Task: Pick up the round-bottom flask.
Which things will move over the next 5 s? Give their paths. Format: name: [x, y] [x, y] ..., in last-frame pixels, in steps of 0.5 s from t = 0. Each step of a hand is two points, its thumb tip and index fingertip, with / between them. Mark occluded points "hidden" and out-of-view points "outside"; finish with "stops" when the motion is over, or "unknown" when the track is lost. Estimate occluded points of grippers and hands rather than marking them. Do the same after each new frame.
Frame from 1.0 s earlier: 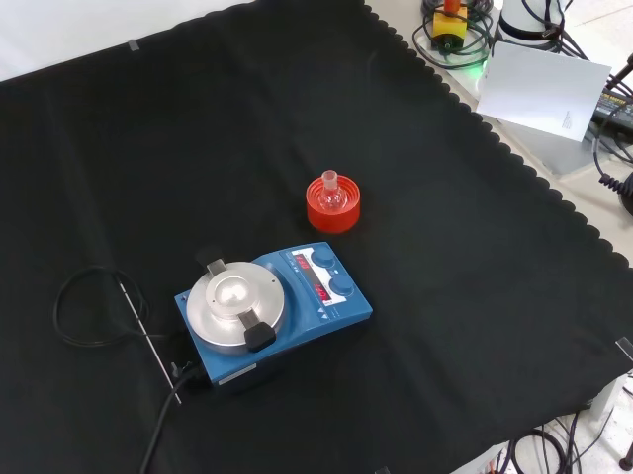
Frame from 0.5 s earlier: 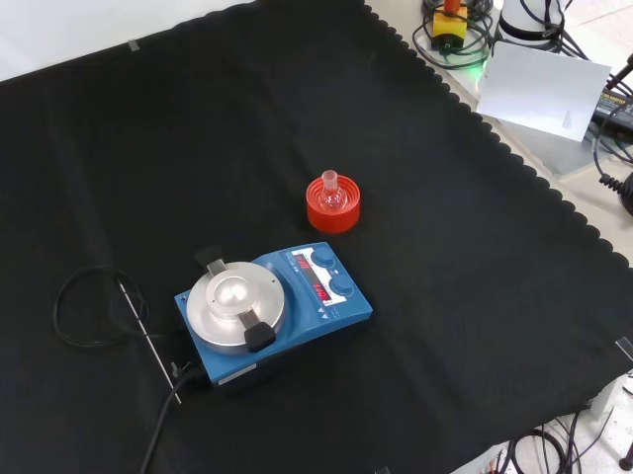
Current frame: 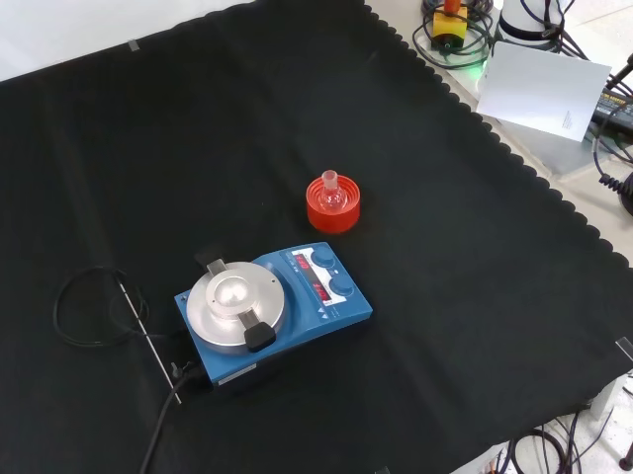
white five-fingered robot hand: outside outside outside [323, 63]/[269, 57] [327, 106]/[273, 104] [337, 133]/[282, 134] [346, 149]/[293, 153] [345, 163]/[296, 166] [345, 174]/[298, 176] [344, 179]/[298, 183] [343, 184]/[301, 186]

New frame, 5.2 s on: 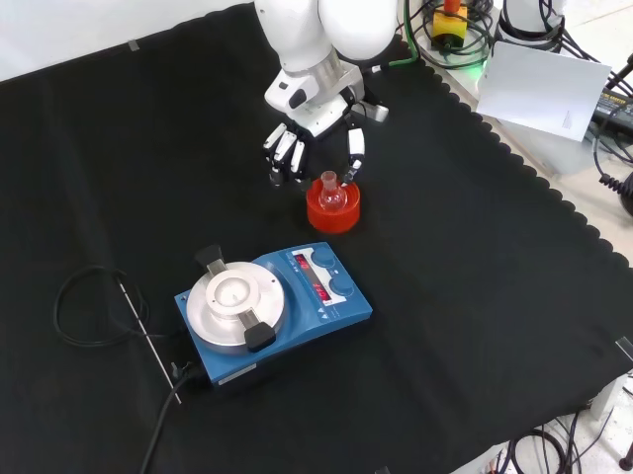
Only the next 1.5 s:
white five-fingered robot hand: [343, 186]/[303, 188] [342, 186]/[308, 188] [341, 186]/[313, 186] [342, 184]/[316, 184]

